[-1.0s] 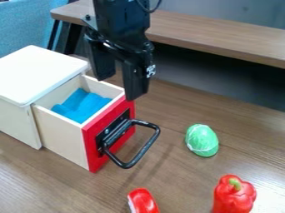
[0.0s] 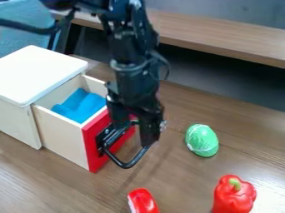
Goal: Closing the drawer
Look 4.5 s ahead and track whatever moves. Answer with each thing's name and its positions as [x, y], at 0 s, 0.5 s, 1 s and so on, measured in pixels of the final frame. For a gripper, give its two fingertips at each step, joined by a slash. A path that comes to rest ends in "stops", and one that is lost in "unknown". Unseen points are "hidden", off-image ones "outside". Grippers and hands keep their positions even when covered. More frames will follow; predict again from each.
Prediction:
wooden drawer with red front and black handle: [85, 121] [85, 121] [85, 121] [81, 119] [72, 114] [60, 109] [49, 104] [39, 99] stops
blue cloth: [80, 107] [80, 107] [80, 107] [76, 105] [67, 101] [55, 96] [45, 92] hidden hidden hidden
black robot gripper: [122, 127]/[150, 144] [117, 137]/[145, 153] [115, 141]/[141, 157] [110, 139]/[135, 155] [100, 133]/[124, 148] [87, 124]/[110, 138] [74, 117]/[97, 130] [61, 108]/[84, 120] [71, 110]/[96, 125] [105, 116]/[131, 132]

